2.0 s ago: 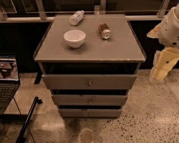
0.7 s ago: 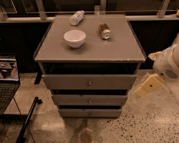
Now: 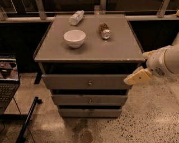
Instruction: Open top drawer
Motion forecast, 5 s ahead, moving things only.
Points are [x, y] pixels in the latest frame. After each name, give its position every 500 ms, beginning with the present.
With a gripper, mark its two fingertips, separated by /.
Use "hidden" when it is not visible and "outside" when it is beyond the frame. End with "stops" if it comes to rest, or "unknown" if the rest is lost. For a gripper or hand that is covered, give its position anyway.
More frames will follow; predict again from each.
robot gripper: [125, 81]/[143, 55] [129, 73]/[136, 63] [131, 68]/[133, 66] [126, 73]/[127, 71] [121, 74]/[122, 72] [117, 73]/[118, 71] [112, 72]/[114, 70] [109, 72]/[110, 71] [109, 71]/[110, 69] stops

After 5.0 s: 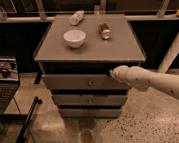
gray top drawer: [89, 76] [89, 77] [89, 77] [89, 79] [89, 80] [89, 80] [89, 80] [89, 81] [89, 82] [89, 84] [89, 86]
robot gripper: [108, 71]/[109, 69] [107, 71]/[109, 70] [109, 72]/[110, 71] [113, 75]/[114, 74] [114, 75]/[115, 74] [113, 74]/[114, 73] [113, 73]/[114, 72] [114, 77]/[115, 75] [114, 78]/[115, 77] [116, 82]/[117, 80] [119, 85]/[120, 84]

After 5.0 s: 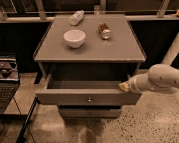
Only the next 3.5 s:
gray top drawer: [89, 86] [89, 90] [89, 93] stops
robot gripper: [119, 85]/[120, 84] [119, 90]/[120, 89] [122, 96]/[123, 94] [122, 93]/[123, 91] [124, 85]/[125, 83] [124, 80]/[127, 77] [120, 84]/[127, 78] [117, 89]/[133, 75]

